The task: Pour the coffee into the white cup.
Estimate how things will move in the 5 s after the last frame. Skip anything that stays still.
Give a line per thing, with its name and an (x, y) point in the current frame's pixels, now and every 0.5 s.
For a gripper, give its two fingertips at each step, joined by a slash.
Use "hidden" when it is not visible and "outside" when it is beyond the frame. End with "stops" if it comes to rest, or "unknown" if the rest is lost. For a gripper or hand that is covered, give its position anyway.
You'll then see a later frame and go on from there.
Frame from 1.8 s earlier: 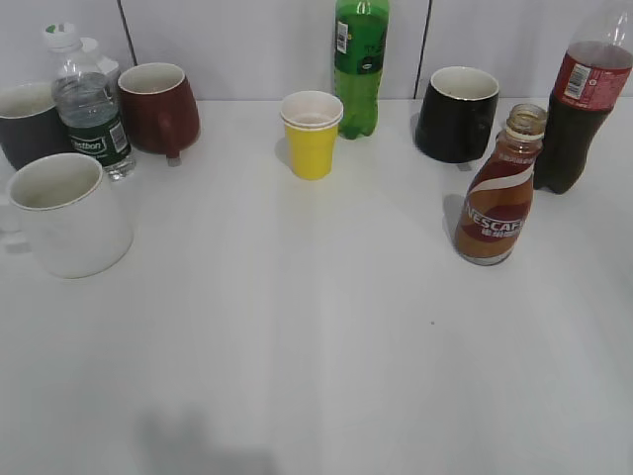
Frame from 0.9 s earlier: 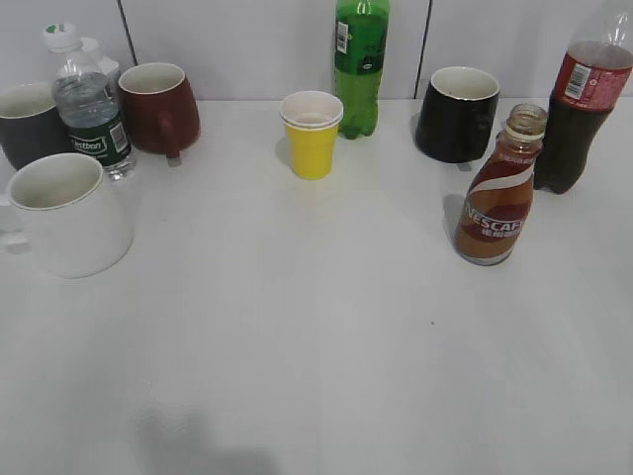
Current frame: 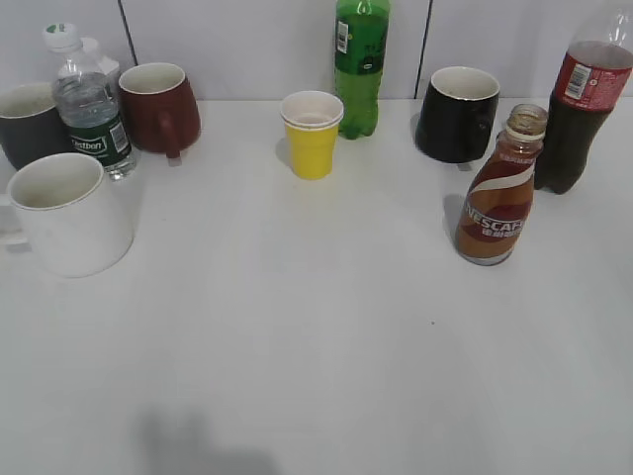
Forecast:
robot's left gripper: outside outside outside outside outside outside outside outside/(3, 237) outside/(4, 221) outside/(18, 222) outside/(22, 211)

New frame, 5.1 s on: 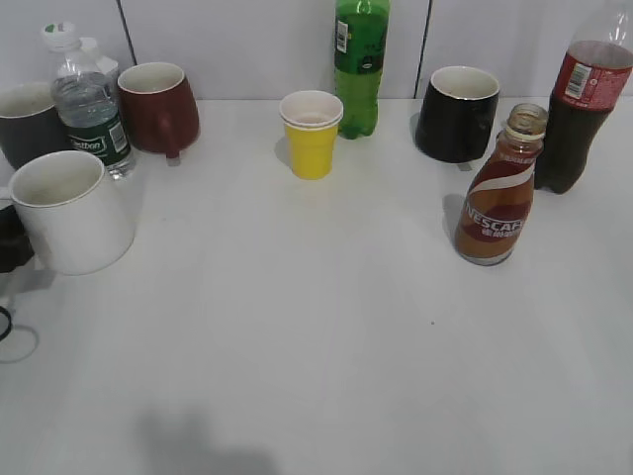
white mug: (70, 212) (85, 203) (86, 203) (90, 196) (104, 196) (117, 186) (129, 176) (164, 176) (173, 182) (171, 175) (170, 174)
robot's left gripper: outside/(25, 211) outside/(37, 189) (12, 189)/(46, 191) (47, 174)/(59, 176) (59, 177)/(63, 177) (47, 155)/(51, 155) (62, 134)/(66, 135) (133, 138)/(137, 139) (144, 140)/(148, 142) (140, 136)/(143, 137) (139, 134)/(142, 136)

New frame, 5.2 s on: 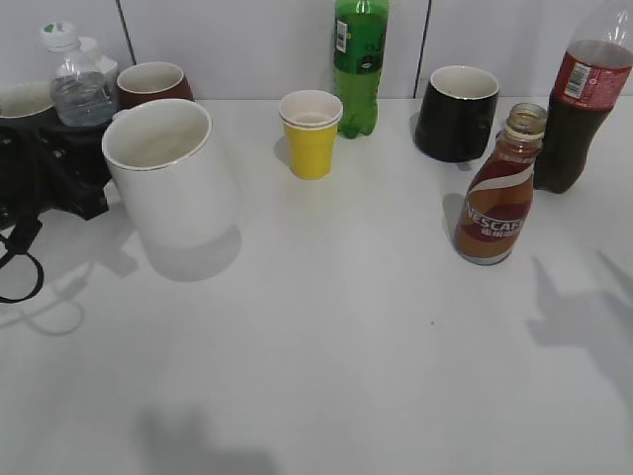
white mug: (170, 173) (170, 173) (170, 173) (170, 173) (170, 173) (230, 173) (289, 173) (345, 178) (399, 184) (414, 191) (418, 198)
Nescafe coffee bottle: (500, 190) (500, 190) (500, 190) (502, 185) (504, 183) (528, 102) (551, 21) (544, 1) (528, 0) (523, 1) (520, 3)
robot's left gripper: (139, 134)/(142, 136) (138, 134)/(142, 136) (138, 134)/(142, 136) (138, 134)/(142, 135) (139, 134)/(143, 136) (186, 132)/(189, 134) (259, 127)/(262, 130) (323, 121)/(326, 124) (364, 123)/(367, 126) (378, 136)/(381, 139) (378, 137)/(382, 140)
robot's right gripper: outside (530, 223)/(590, 201) (481, 244)/(533, 223) (458, 209)/(500, 193) (459, 207)/(497, 191) (471, 155)/(512, 122) (503, 48)/outside outside (481, 14)/outside (475, 30)/outside (472, 23)/outside

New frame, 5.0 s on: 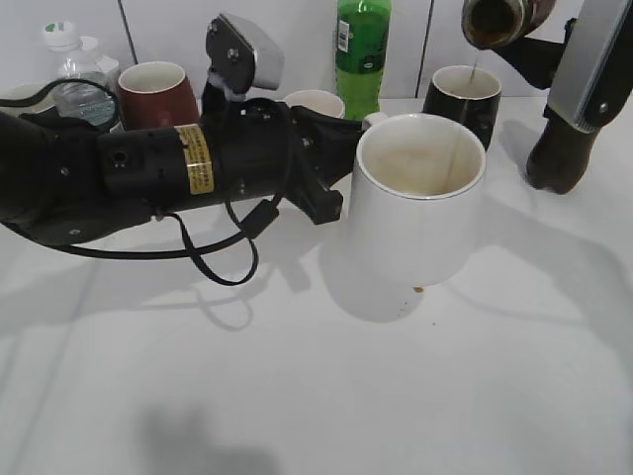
white mug: (418, 199) (421, 199) (423, 201) (423, 206) (423, 210) (420, 207) (403, 183) (386, 160) (353, 142) (234, 155) (174, 167)
Nescafe coffee bottle: (520, 3) (519, 4) (516, 7) (514, 8) (512, 9) (511, 9) (503, 9) (494, 8) (491, 10) (509, 25) (514, 29)
robot's left gripper: (378, 137)/(382, 140) (381, 134)/(384, 137) (386, 135)/(389, 138) (388, 140)/(391, 144) (388, 141)/(391, 144) (389, 142)/(392, 145) (389, 142)/(392, 145) (390, 112)/(393, 115) (312, 78)/(315, 80) (190, 116)/(193, 118) (108, 146)/(112, 147)
robot's right gripper: (472, 23)/outside (472, 22)/outside (473, 23)/outside (474, 22)/outside (475, 22)/outside (475, 22)/outside (474, 22)/outside (455, 23)/outside (457, 13)/outside (474, 31)/(515, 11) (474, 31)/(516, 12)

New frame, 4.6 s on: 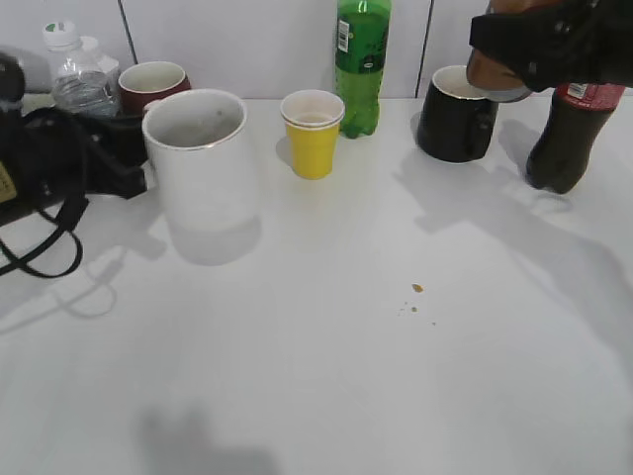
white mug: (201, 159) (164, 169) (136, 187) (138, 190) (133, 189) (128, 188) stops
Nescafe coffee bottle: (514, 29) (514, 29) (514, 29) (515, 29) (522, 33) (529, 38) (534, 51) (534, 89) (517, 131) (500, 156) (495, 158)
robot's left gripper: (164, 126)/(168, 128) (91, 144)/(96, 145) (83, 172)/(87, 172) (85, 175)/(90, 176) (56, 197)/(72, 197) (45, 186)/(71, 187) (32, 179)/(59, 182) (9, 126)/(37, 131) outside/(9, 105) outside/(21, 102) outside/(27, 120)
robot's right gripper: (474, 31)/(516, 12) (474, 31)/(516, 12) (474, 32)/(516, 12) (474, 32)/(516, 12) (474, 32)/(516, 12) (477, 35)/(519, 14) (484, 81)/(527, 58) (495, 112)/(540, 92) (468, 161)/(509, 145) (454, 183)/(492, 168) (450, 198)/(495, 180)

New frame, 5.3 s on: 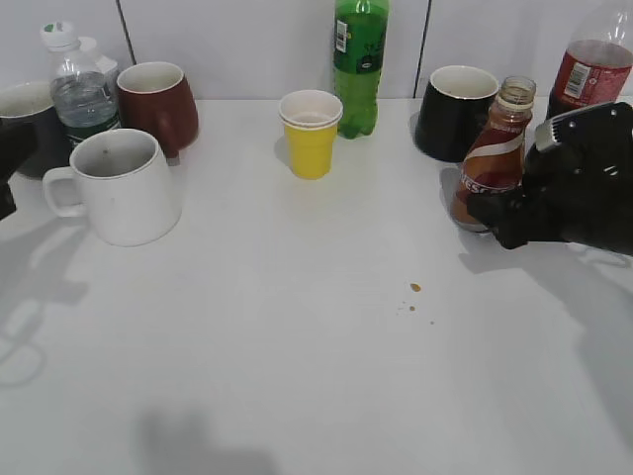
robot's left gripper: (1, 129)/(30, 135) (3, 193)/(34, 192) outside outside outside stops
robot's right gripper: (470, 205)/(519, 186) (539, 203)/(600, 193) outside outside outside stops

